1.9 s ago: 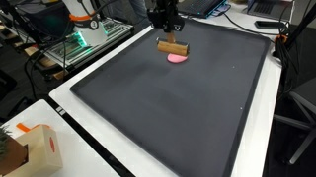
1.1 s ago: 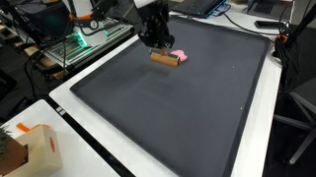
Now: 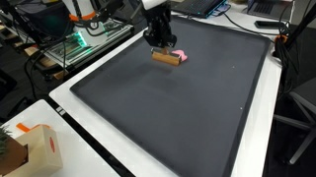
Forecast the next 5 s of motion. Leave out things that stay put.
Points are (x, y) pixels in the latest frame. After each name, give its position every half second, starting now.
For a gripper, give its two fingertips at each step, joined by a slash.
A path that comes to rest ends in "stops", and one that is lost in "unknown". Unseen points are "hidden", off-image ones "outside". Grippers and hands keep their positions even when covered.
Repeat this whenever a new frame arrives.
wooden hand roller: (166, 57) (171, 48) (175, 35) (180, 23) (182, 17) (182, 17) (182, 15) (182, 13) (183, 20) (185, 25) (186, 28)
gripper: (161, 48)/(166, 38) (167, 38)/(171, 28) (175, 19)/(178, 11) outside outside outside outside outside outside (193, 6)/(193, 6) (194, 9)/(194, 9)

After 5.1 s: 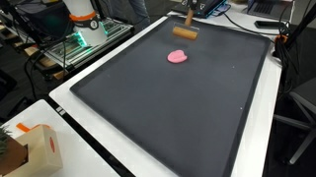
wooden hand roller: (186, 29) (187, 30) (189, 30) (191, 29) (190, 20) (190, 11) (189, 4) (188, 3) (189, 3) (188, 8) (182, 19)
gripper: (194, 10)/(194, 10) (194, 11)/(195, 11) (197, 10)/(198, 10) (198, 9)/(200, 9) outside outside outside outside outside outside outside

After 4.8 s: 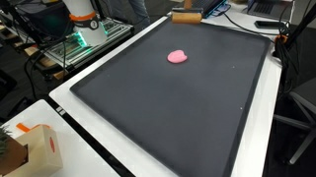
wooden hand roller: (187, 13) (176, 27) (174, 37) (173, 43) (174, 45) (174, 46) (174, 47) (176, 48) (179, 50) (182, 54) (183, 55)
gripper: outside (183, 10)/(179, 5) (182, 22)/(177, 17) (180, 30)/(174, 26) (180, 32)/(173, 28) (181, 33)/(174, 29) (182, 34)/(175, 29) (183, 34)/(176, 30) (186, 35)/(180, 31) (190, 37)/(183, 34) (190, 38)/(183, 35)

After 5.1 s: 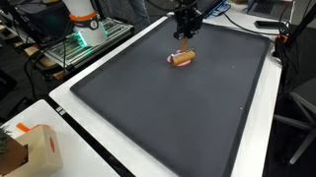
wooden hand roller: (183, 55) (180, 53) (177, 52) (169, 50) (165, 49) (165, 49) (168, 51) (172, 52) (176, 54) (179, 53) (184, 52)
pink dough: (179, 59) (179, 58) (177, 58) (172, 54) (168, 53) (168, 53) (171, 55) (174, 57) (176, 59) (179, 59) (181, 58)
gripper: (190, 39)/(183, 35) (187, 39)/(180, 34) (184, 39)/(177, 34) (176, 39)/(170, 32) (170, 39)/(165, 33) (170, 40)/(166, 33) (175, 41)/(170, 34) (180, 44)/(175, 37) (184, 43)/(179, 36) (188, 42)/(182, 36) (192, 41)/(186, 35)

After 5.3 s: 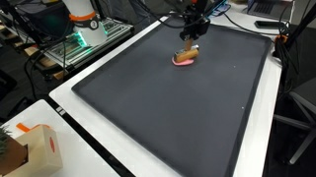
wooden hand roller: (187, 52) (197, 50) (197, 50) (186, 50) (177, 54) (176, 51) (178, 40) (184, 24) (188, 15) (188, 20) (189, 25)
pink dough: (183, 58) (190, 57) (191, 56) (185, 57) (182, 57) stops
gripper: (196, 40)/(189, 34) (208, 37)/(200, 32) (206, 36)/(199, 32) (191, 37)/(185, 31) (183, 42)/(178, 36) (179, 40)/(174, 34) (182, 21)/(176, 17) outside outside outside (192, 1)/(188, 3)

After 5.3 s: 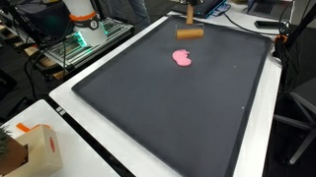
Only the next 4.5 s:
wooden hand roller: (190, 29) (192, 32) (194, 35) (195, 37) (197, 38) (196, 42) (193, 50) (186, 58) (181, 61) (177, 62)
gripper: (194, 6)/(191, 8) (197, 11)/(194, 13) (199, 15)/(196, 16) (200, 19)/(199, 18) (202, 21)/(202, 18) (200, 28)/(201, 22) (193, 41)/(196, 32) (184, 54)/(186, 43) (177, 60)/(179, 49) (172, 61)/(174, 50)

